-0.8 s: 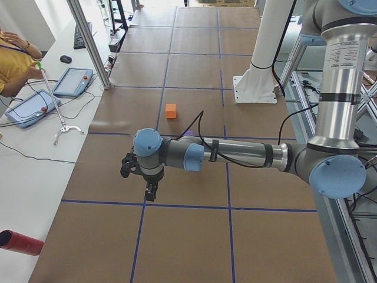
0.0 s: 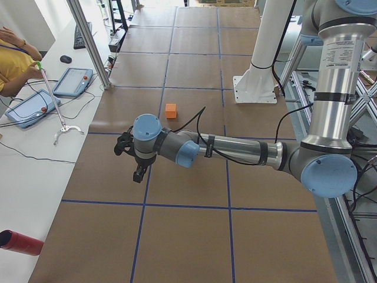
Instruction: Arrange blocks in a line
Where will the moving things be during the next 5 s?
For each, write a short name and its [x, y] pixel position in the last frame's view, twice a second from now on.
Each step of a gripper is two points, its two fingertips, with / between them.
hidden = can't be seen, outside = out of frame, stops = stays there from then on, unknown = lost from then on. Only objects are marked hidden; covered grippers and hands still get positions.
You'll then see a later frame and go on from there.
orange cube: [171, 111] [171, 111] [171, 111] [171, 111] [171, 111] [170, 108] [167, 124] [163, 140] stops
black robot gripper: [137, 182]/[139, 177] [148, 146]/[149, 141] [159, 112]/[159, 107] [165, 114]/[166, 109] [171, 117]/[171, 110] [171, 114]/[171, 107] [167, 129]/[167, 122] [162, 145]/[163, 138] [163, 144]/[164, 137] [158, 145]/[159, 139] [149, 148]/[151, 142]

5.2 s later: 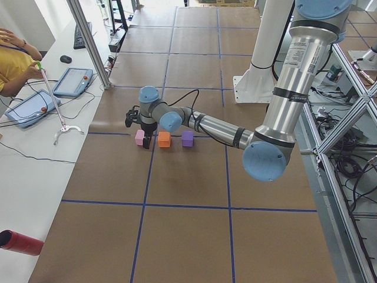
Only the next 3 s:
black robot gripper: [146, 149]/[147, 143] [147, 174]/[148, 168] [147, 199]/[149, 193] [147, 211]/[149, 204] stops

